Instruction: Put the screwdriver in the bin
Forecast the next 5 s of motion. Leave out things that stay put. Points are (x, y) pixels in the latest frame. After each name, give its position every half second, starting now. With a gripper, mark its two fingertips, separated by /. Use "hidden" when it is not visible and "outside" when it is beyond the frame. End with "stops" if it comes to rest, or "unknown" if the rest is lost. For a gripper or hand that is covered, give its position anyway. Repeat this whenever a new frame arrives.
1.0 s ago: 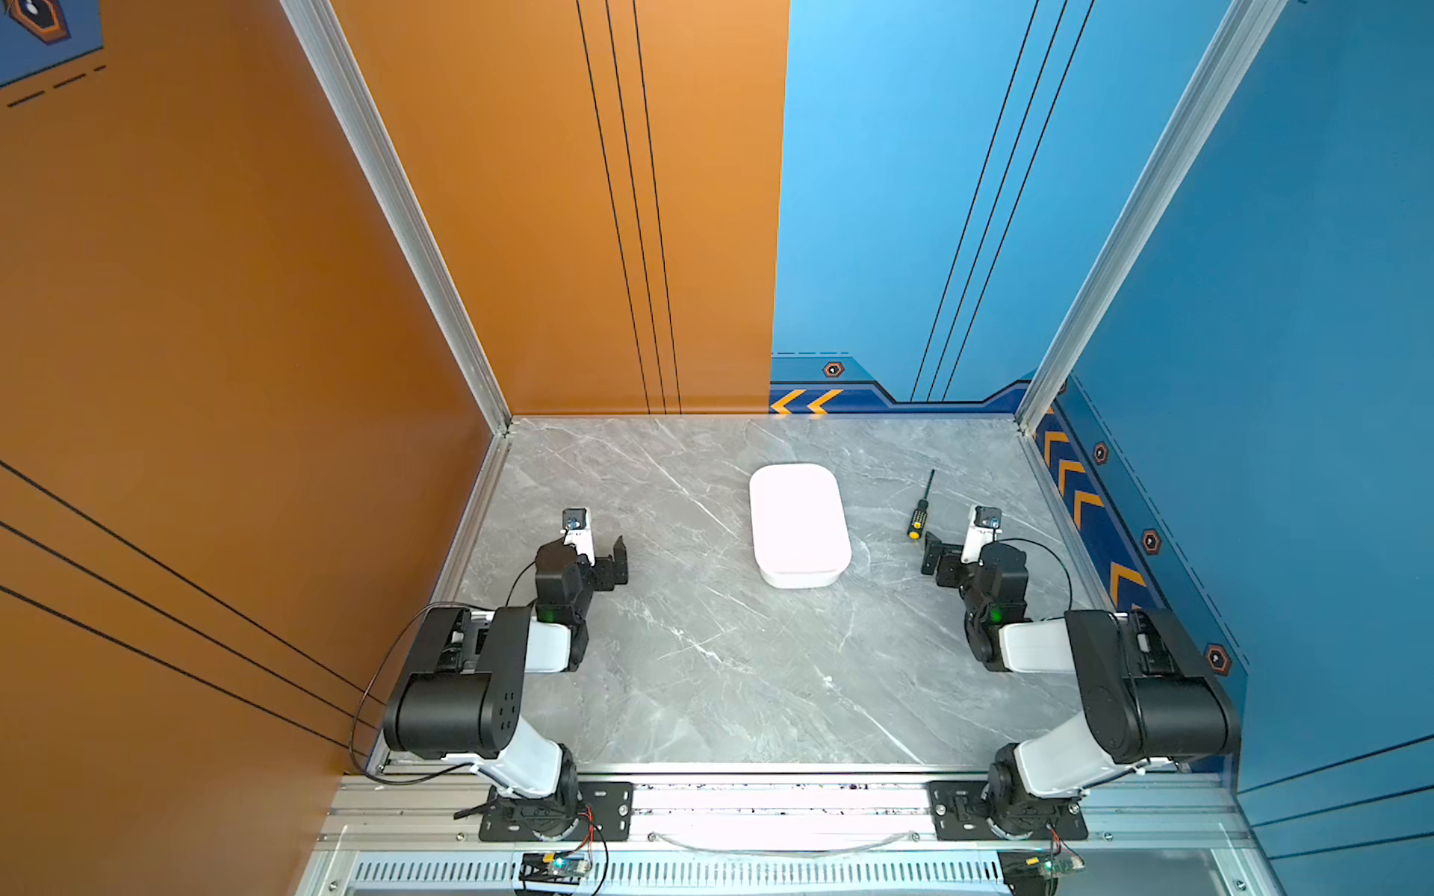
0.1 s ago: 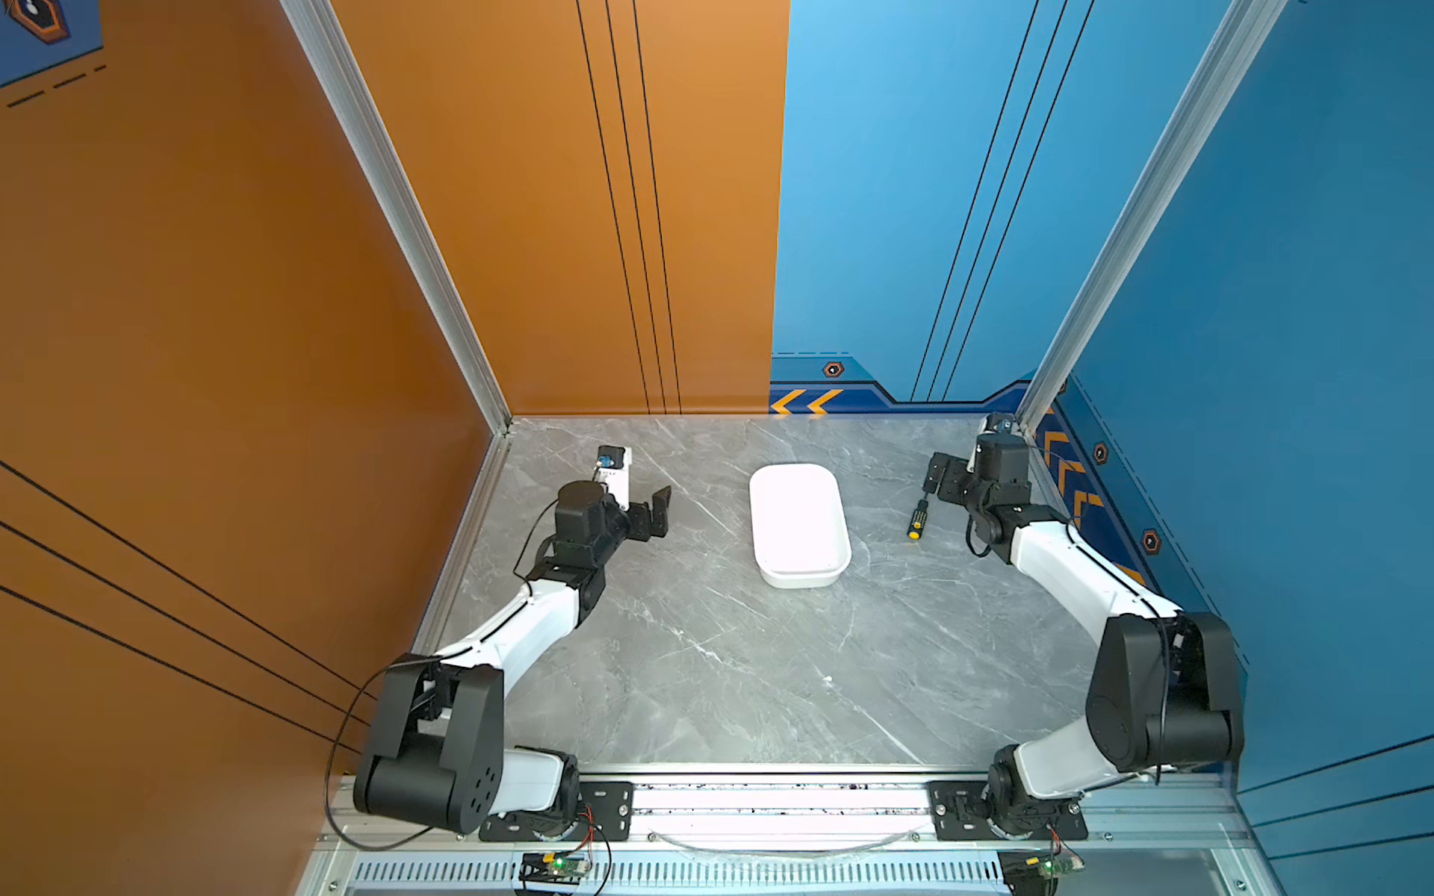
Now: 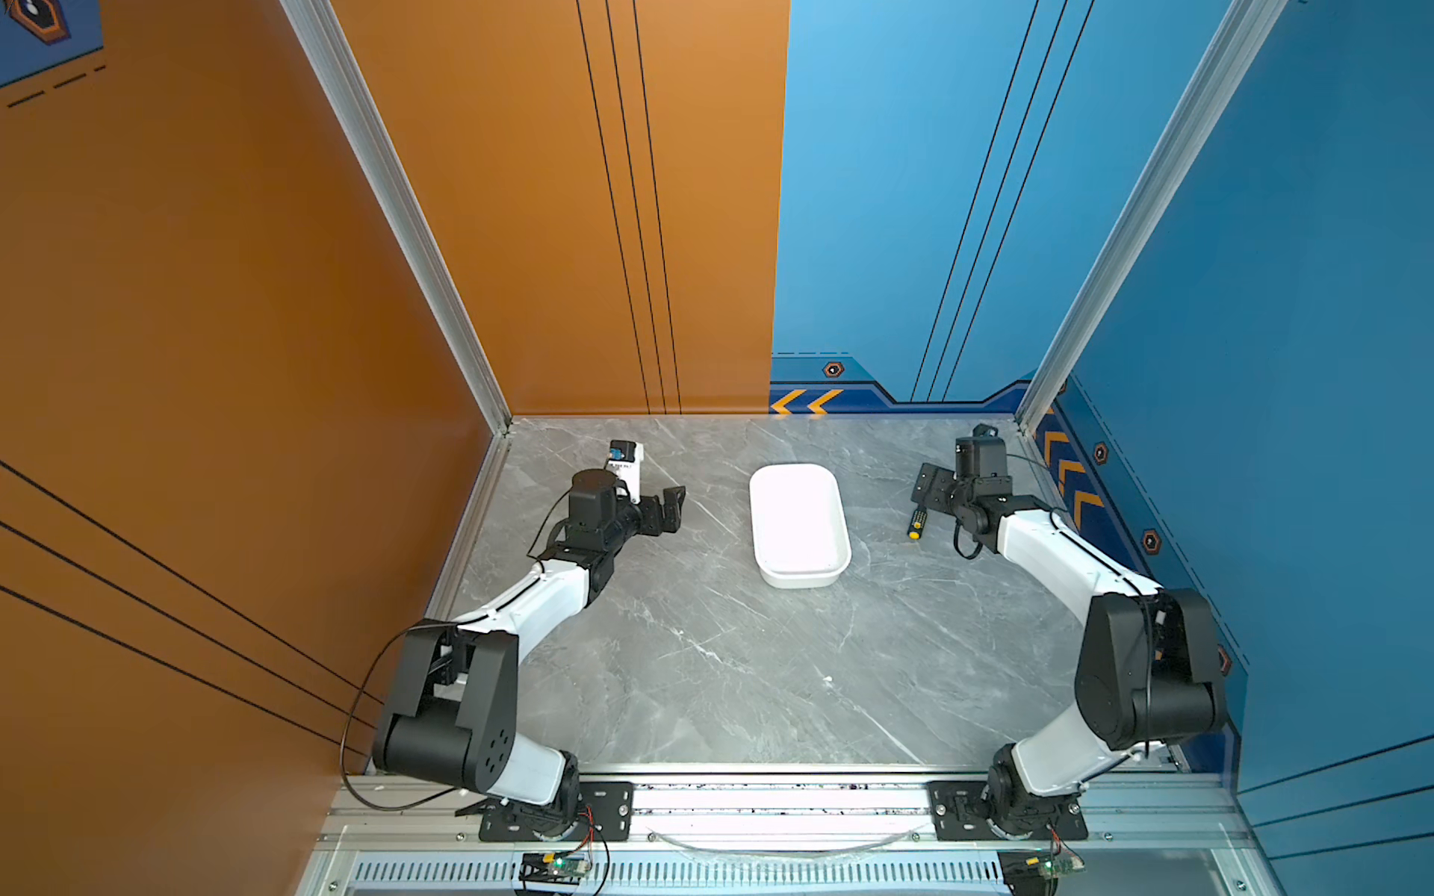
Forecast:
black and yellow screwdriver: (921, 511) (921, 511) hidden (921, 511) (879, 484) (833, 489) (800, 515) hidden hidden (802, 538) (802, 538)
left gripper: (683, 486)/(679, 504) (702, 503)/(694, 527) (706, 506)/(697, 531) (706, 506)/(697, 531) (703, 511)/(694, 536) (702, 519)/(692, 544) (704, 526)/(692, 551) (704, 526)/(692, 551) (702, 531)/(690, 555) (693, 529)/(684, 553) (653, 541)/(650, 562)
right gripper: (914, 493)/(923, 468) (891, 522)/(915, 521) (892, 524)/(916, 526) (903, 524)/(919, 529) (871, 507)/(882, 503) (830, 515)/(840, 511) (795, 541)/(807, 541) (791, 550)/(807, 550) (791, 553)/(807, 553) (787, 551)/(809, 551) (936, 507)/(934, 485)

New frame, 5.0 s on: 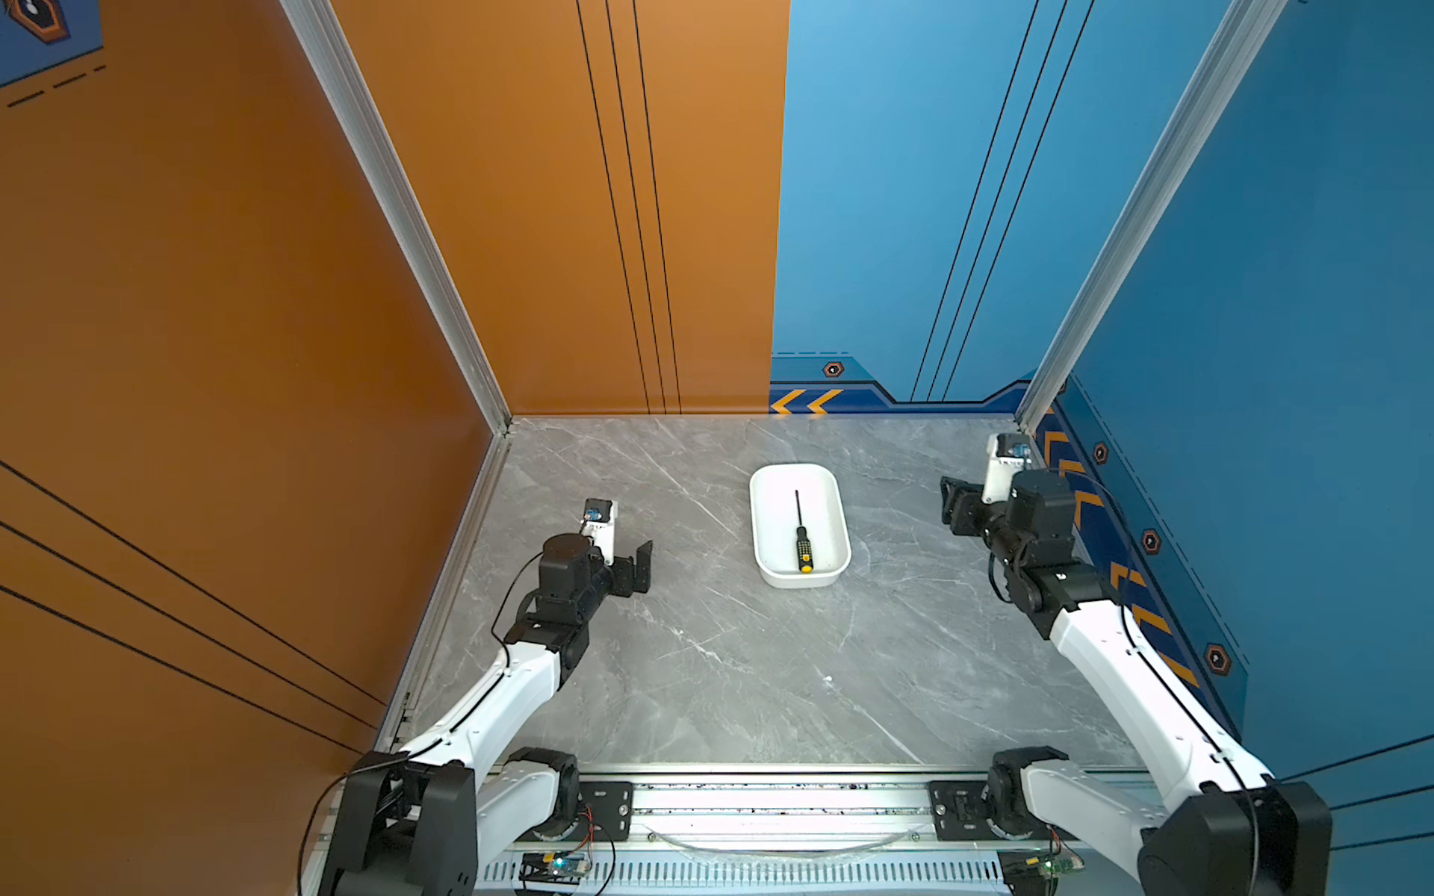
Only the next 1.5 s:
right gripper: (948, 504)/(943, 479) (946, 565)/(944, 547) (936, 555)/(938, 537) (927, 551)/(929, 532)

